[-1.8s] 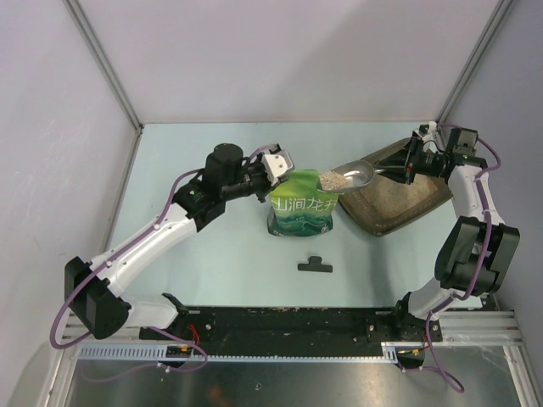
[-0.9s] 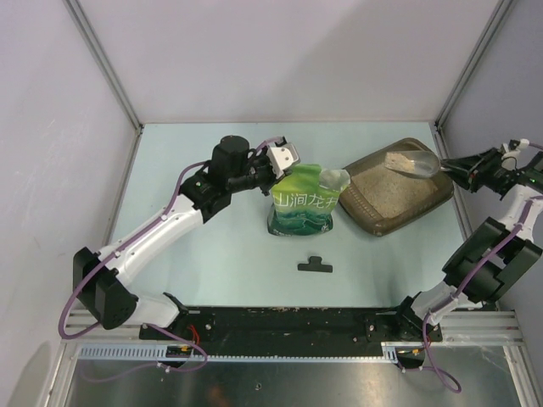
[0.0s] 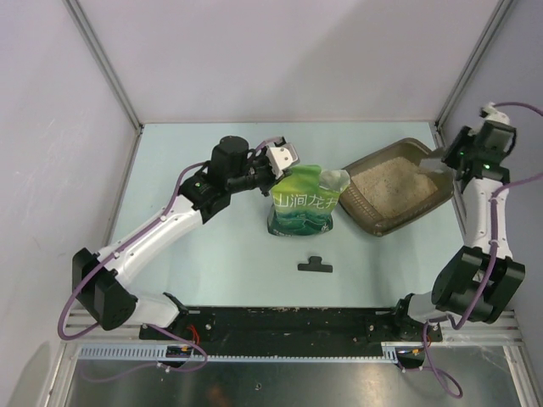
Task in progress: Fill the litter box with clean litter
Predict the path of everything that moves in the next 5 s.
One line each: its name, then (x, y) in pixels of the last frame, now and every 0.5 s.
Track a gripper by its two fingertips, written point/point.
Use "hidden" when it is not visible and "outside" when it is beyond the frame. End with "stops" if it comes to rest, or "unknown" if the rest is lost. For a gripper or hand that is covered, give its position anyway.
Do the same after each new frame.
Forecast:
green litter bag: (305, 199) (305, 199) (305, 199) (305, 198) (305, 198) (305, 198) (304, 197) (304, 197) (300, 198) (297, 198) (291, 200)
metal scoop: (436, 162) (432, 165) (397, 173) (382, 212) (378, 229) (376, 239) (373, 248) (380, 252) stops
robot's left gripper: (292, 172)/(292, 172) (291, 173)/(291, 173) (292, 172)/(292, 172) (296, 169)/(296, 169) (296, 169)/(296, 169) (293, 169)/(293, 169) (292, 167)/(292, 167) (292, 167)/(292, 167) (289, 167)/(289, 167) (278, 171)/(278, 171) (271, 176)/(271, 176)
robot's right gripper: (445, 153)/(451, 155) (434, 153)/(441, 153) (404, 166)/(411, 165) (397, 206)/(401, 208) (382, 220)/(386, 222) (381, 236)/(385, 239) (384, 234)/(394, 241) (410, 233)/(425, 250) (368, 202)/(385, 199) (330, 195)/(341, 183) (322, 163)/(338, 157)

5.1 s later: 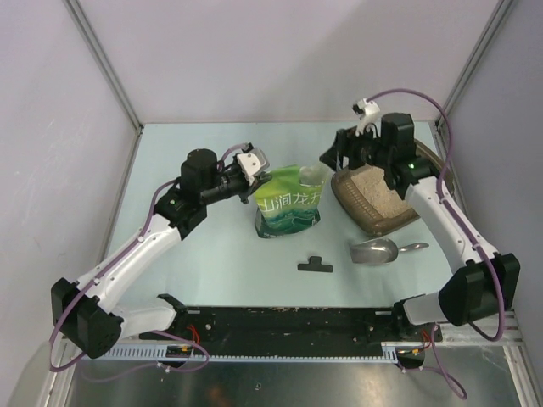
robot's left gripper: (272, 176)/(272, 176) (272, 177)/(272, 177) (272, 177)/(272, 177) (274, 177)/(274, 177) (275, 174)/(275, 174) (275, 174)/(275, 174) (275, 172)/(275, 172) (275, 171)/(275, 171) (261, 121)/(272, 138) (275, 144)/(279, 150) (303, 155)/(304, 161)
robot's right gripper: (320, 158)/(337, 152) (322, 164)/(339, 161) (324, 175)/(327, 174) (324, 168)/(339, 163) (340, 187)/(346, 173) (324, 190)/(327, 175) (316, 189)/(318, 176) (316, 184)/(316, 182) (315, 181)/(316, 179) (320, 180)/(320, 179) (319, 178)/(323, 169)

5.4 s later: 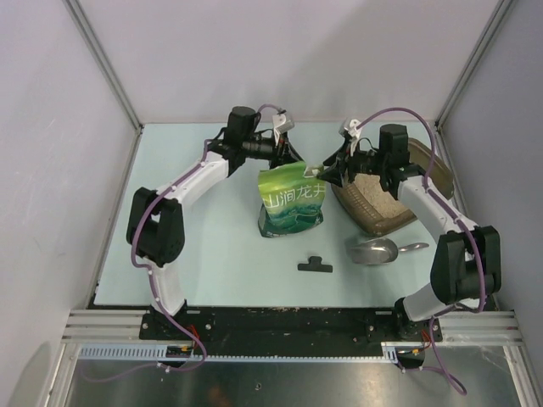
robot's left gripper: (306, 164)/(307, 169) (307, 168)/(307, 171) (306, 168)/(306, 170) (278, 148)/(283, 155) (231, 161)/(241, 173) (259, 174)/(265, 191) (270, 176)/(274, 186) (271, 182)/(275, 191) (277, 183)/(277, 184) (272, 181)/(272, 181) (272, 182)/(272, 182)
robot's right gripper: (317, 176)/(322, 164) (313, 177)/(317, 165) (311, 179)/(312, 169) (308, 173)/(308, 170) (308, 179)/(308, 175) (308, 176)/(308, 174) (306, 180)/(306, 178) (306, 180)/(306, 178) stops

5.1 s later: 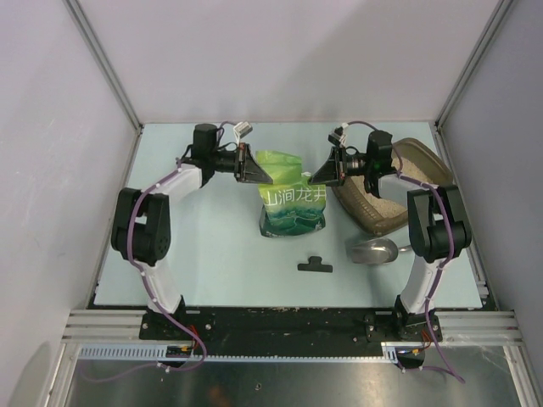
green litter bag: (291, 196) (291, 196) (292, 197) (293, 197) (294, 201) (295, 208) stops
robot's left gripper: (272, 181)/(272, 181) (271, 182)/(271, 182) (245, 158)/(251, 161) (271, 166)/(273, 183) (283, 189)/(281, 203) (283, 190)/(282, 200) (283, 195)/(283, 195) stops
robot's right gripper: (309, 181)/(309, 181) (308, 182)/(308, 182) (308, 182)/(308, 182) (309, 183)/(309, 183) (309, 186)/(309, 186) (309, 186)/(309, 186) (322, 177)/(322, 181) (333, 150)/(336, 146) (312, 194)/(313, 177) (307, 202)/(306, 184) (305, 199)/(304, 182)

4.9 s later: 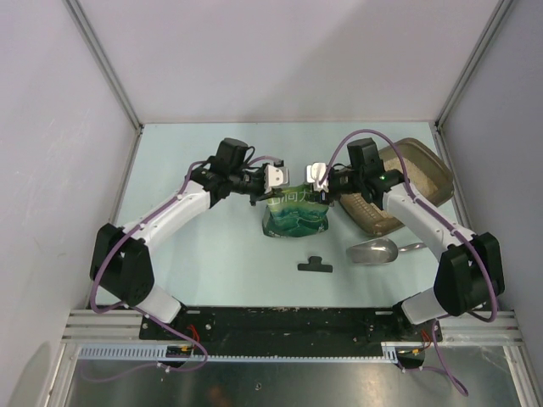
robot's right gripper: (305, 199)/(305, 182) (304, 197)/(304, 188) (313, 197)/(314, 183) (329, 184)/(332, 172) (333, 177)/(334, 177) (314, 180)/(315, 183) (318, 177)/(318, 177) (332, 161)/(332, 169) (321, 176)/(322, 159) (316, 193)/(313, 176) (316, 192)/(313, 179)

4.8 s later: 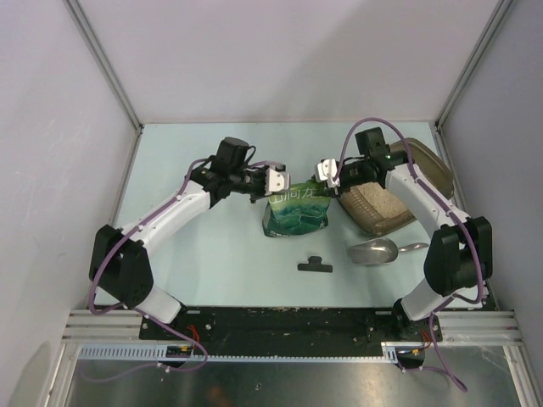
robot's left gripper: (285, 191)/(284, 193) (284, 190)/(284, 196) (283, 192)/(283, 195) (281, 195)/(281, 196) (275, 188)/(275, 188) (286, 192)/(283, 204) (288, 194)/(288, 194) (288, 194)/(288, 194) (288, 193)/(288, 193) (287, 189)/(286, 202) (304, 183)/(303, 194)
robot's right gripper: (315, 195)/(312, 179) (317, 191)/(315, 183) (317, 193)/(316, 185) (316, 193)/(316, 192) (313, 192)/(313, 192) (313, 196)/(313, 196) (317, 196)/(319, 186) (310, 199)/(310, 181) (312, 194)/(312, 188) (313, 192)/(313, 192) (312, 194)/(312, 194)

